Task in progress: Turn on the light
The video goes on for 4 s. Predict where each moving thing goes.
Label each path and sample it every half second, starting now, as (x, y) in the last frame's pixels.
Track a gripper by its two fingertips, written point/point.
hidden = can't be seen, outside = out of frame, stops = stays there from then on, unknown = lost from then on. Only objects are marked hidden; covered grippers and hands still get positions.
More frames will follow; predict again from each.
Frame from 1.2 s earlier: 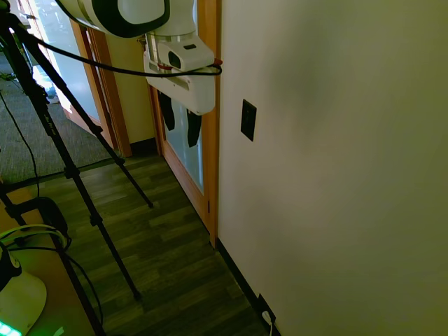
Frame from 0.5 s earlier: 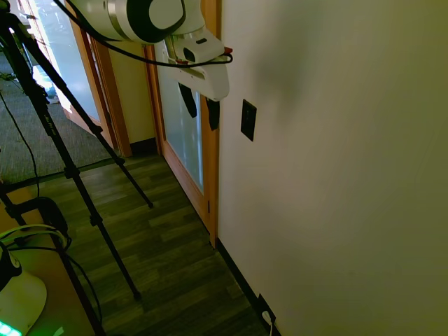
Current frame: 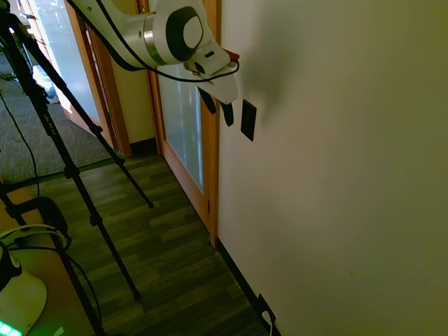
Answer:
robot gripper: (214, 114)/(230, 126) (233, 118)/(247, 130) (232, 123)/(246, 135) (236, 125)/(246, 134) (240, 127)/(247, 133) (244, 129)/(247, 131) (250, 115)/(253, 117) (256, 100)/(258, 101) (258, 94)/(260, 95)

